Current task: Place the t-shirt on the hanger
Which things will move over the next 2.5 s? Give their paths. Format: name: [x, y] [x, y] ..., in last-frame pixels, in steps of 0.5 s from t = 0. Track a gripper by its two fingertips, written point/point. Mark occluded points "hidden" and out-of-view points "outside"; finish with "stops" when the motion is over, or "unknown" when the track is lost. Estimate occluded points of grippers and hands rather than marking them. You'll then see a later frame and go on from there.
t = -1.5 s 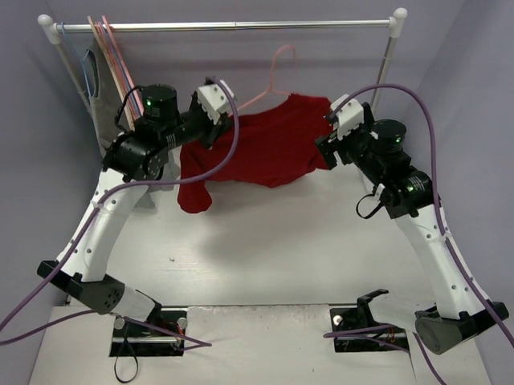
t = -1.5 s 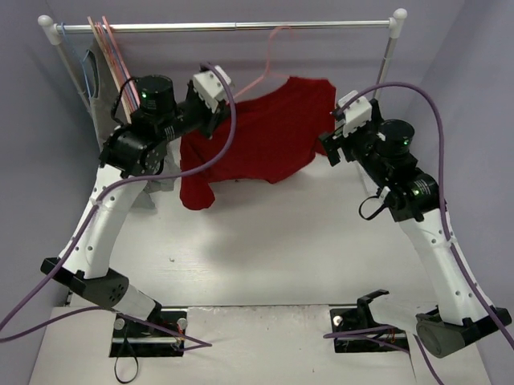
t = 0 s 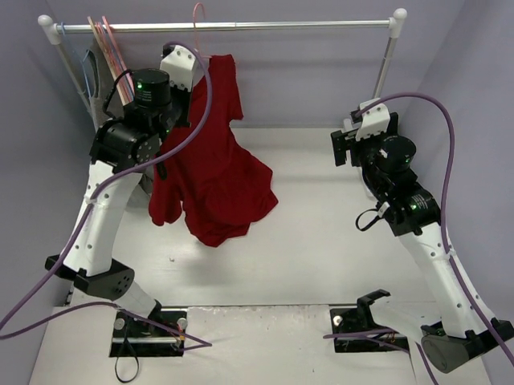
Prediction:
red t-shirt: [208, 166] [212, 160] [214, 155] stops
left gripper: [189, 93]/[181, 91] [195, 87]/[184, 85] [200, 94]/[166, 92] [166, 156]/[114, 151] [145, 202]/[90, 196] [146, 212]/[94, 210]
right gripper: [340, 165]/[390, 154] [341, 173]/[390, 162] [341, 183]/[391, 172] [341, 195]/[394, 191] [345, 210]/[401, 209] [349, 219]/[405, 218]

